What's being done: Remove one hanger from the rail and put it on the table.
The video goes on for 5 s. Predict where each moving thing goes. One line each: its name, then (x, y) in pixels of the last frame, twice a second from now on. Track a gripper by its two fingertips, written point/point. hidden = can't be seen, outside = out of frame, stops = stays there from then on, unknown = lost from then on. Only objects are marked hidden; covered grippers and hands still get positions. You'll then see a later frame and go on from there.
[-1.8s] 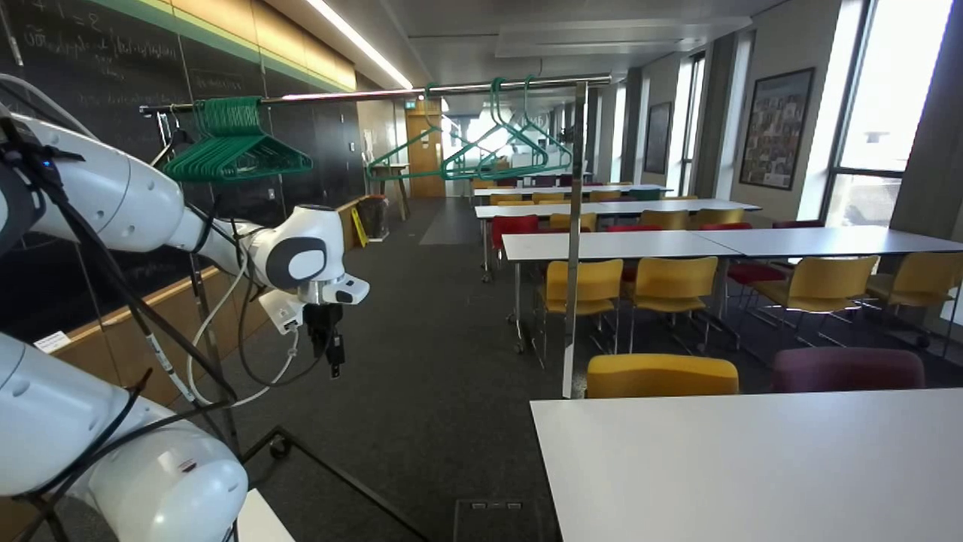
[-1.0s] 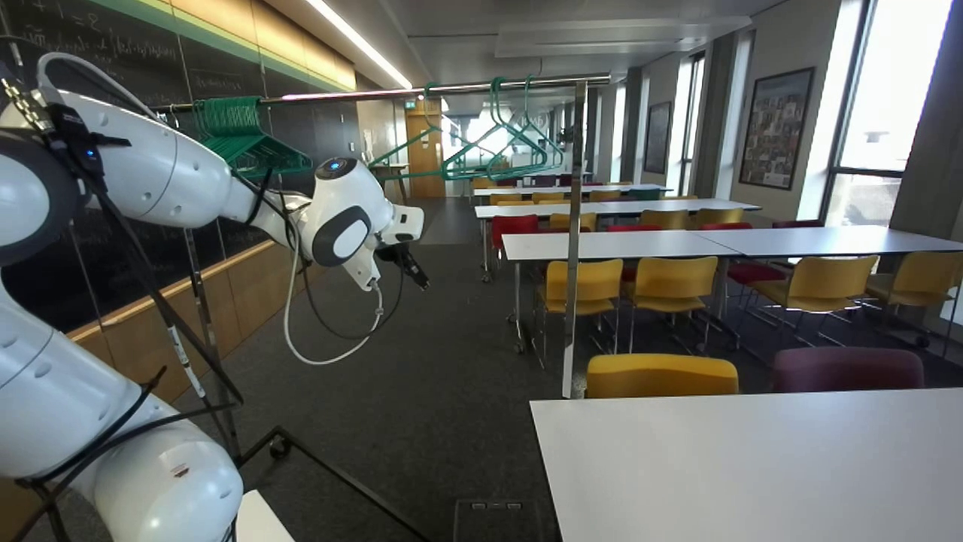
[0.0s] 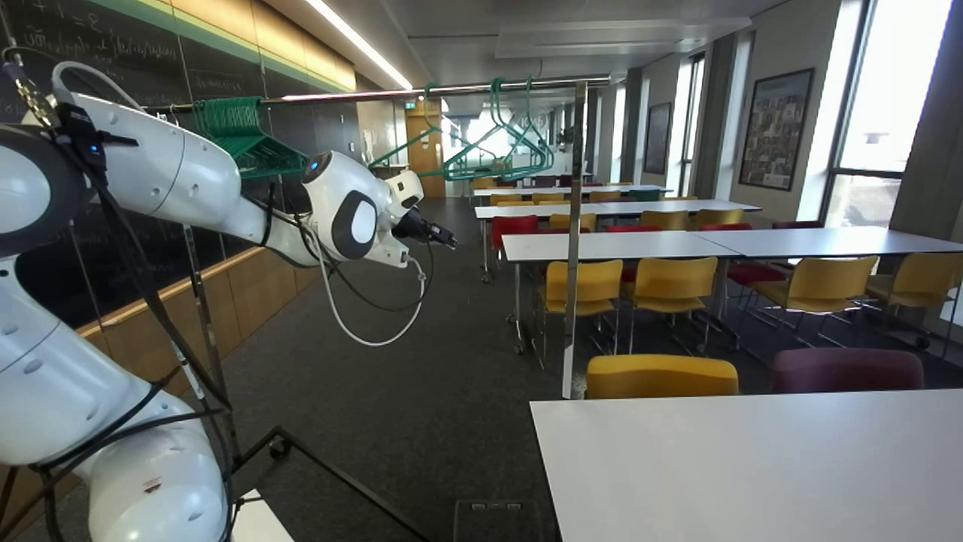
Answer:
gripper: (455, 243)/(428, 239) (479, 214)/(450, 217) (520, 174)/(491, 180) (503, 178)/(474, 172) (502, 179)/(474, 168) (496, 189)/(468, 176) (507, 169)/(478, 157) (521, 153)/(498, 145) (529, 156)/(499, 147) (528, 166)/(500, 156) (523, 165)/(510, 161)

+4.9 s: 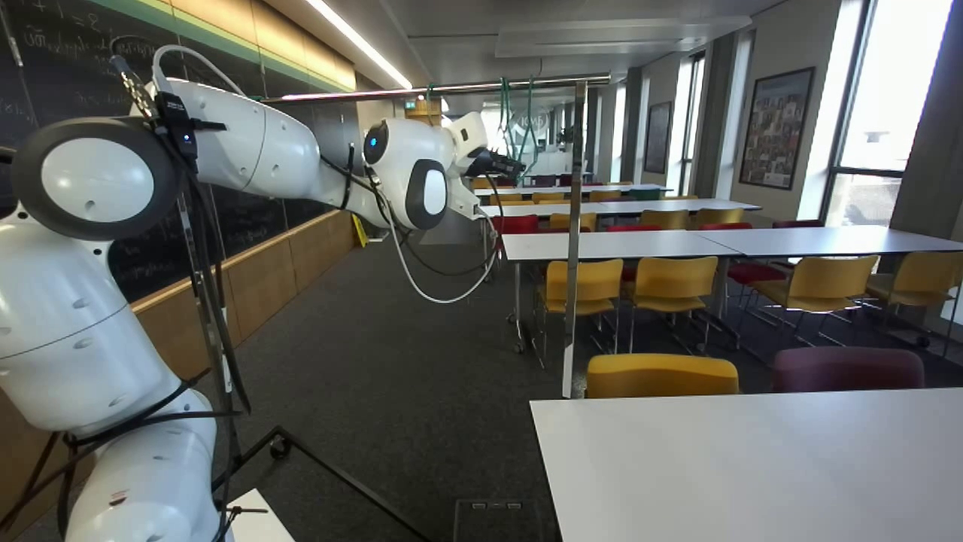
green plastic hanger: (512, 142) (531, 139) (534, 142) (521, 143) (514, 143) (511, 145) (517, 148) stops
green plastic hanger: (506, 142) (521, 139) (525, 139) (510, 139) (497, 138) (483, 138) (496, 145) stops
gripper: (524, 166)/(508, 160) (517, 165)/(513, 163) (503, 162)/(500, 162) (481, 164)/(478, 163) (474, 161)/(457, 157) (476, 150)/(447, 145) (479, 159)/(450, 153) (479, 166)/(450, 160) (476, 151)/(446, 146) (501, 159)/(472, 154) (512, 169)/(485, 167)

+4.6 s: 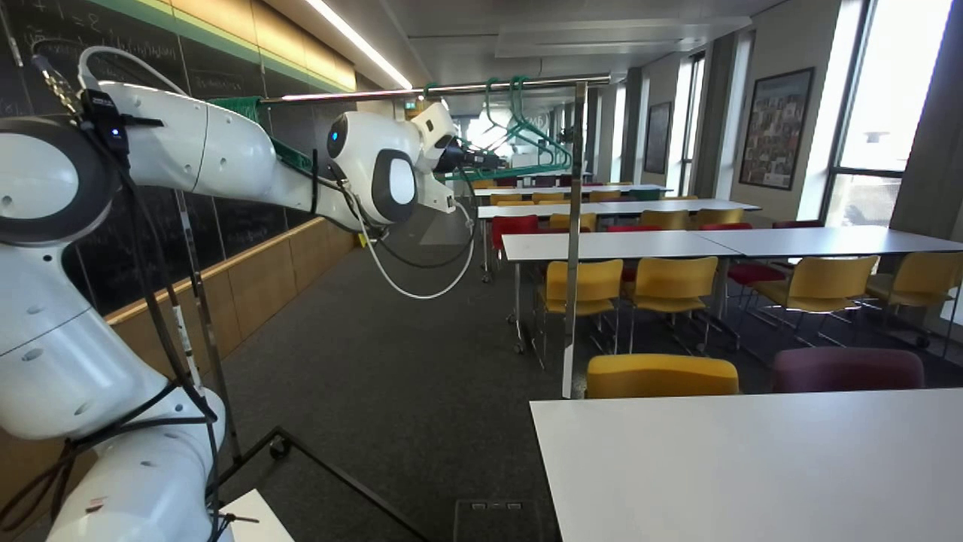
green plastic hanger: (521, 146) (518, 146) (521, 146) (523, 146) (528, 145) (534, 136) (536, 130) (519, 144) (503, 159) (492, 184) (527, 264)
gripper: (504, 161)/(476, 157) (515, 168)/(488, 167) (516, 164)/(490, 165) (518, 164)/(494, 164) (516, 167)/(506, 167) (507, 165)/(505, 165) (501, 141)/(500, 141) (480, 130)/(478, 130) (449, 158)/(447, 158) (441, 179)/(439, 179) (469, 254)/(468, 254)

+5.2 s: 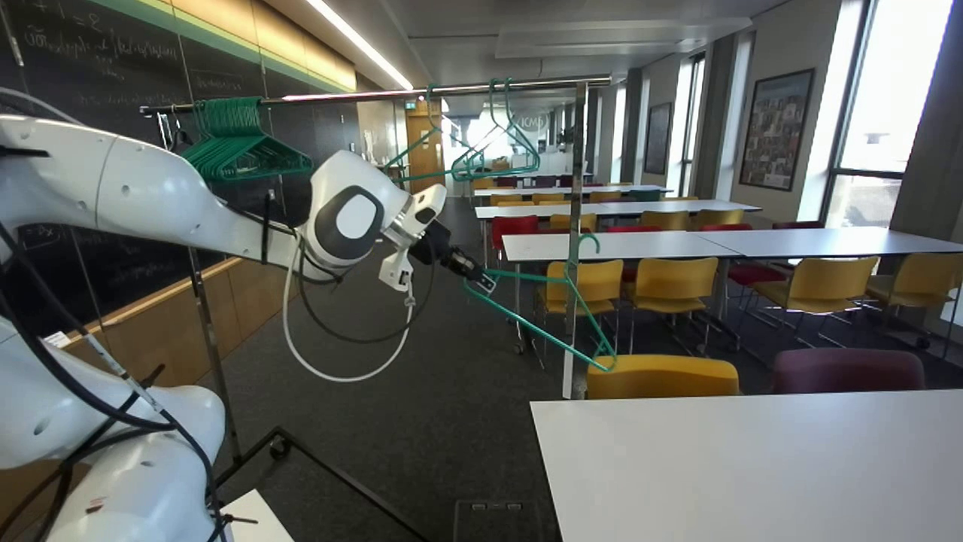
green plastic hanger: (554, 304) (644, 387) (685, 357) (695, 390) (703, 415) (685, 419) (686, 443) (705, 470) (692, 483) (674, 486) (663, 494)
gripper: (494, 287)/(493, 287) (565, 355)/(564, 355) (610, 336)/(609, 336) (620, 369)/(619, 370) (634, 399)/(632, 400) (620, 399)/(619, 400) (613, 417)/(612, 418) (631, 430)/(630, 432) (622, 437)/(620, 438) (607, 430)/(599, 436) (608, 426)/(584, 441)

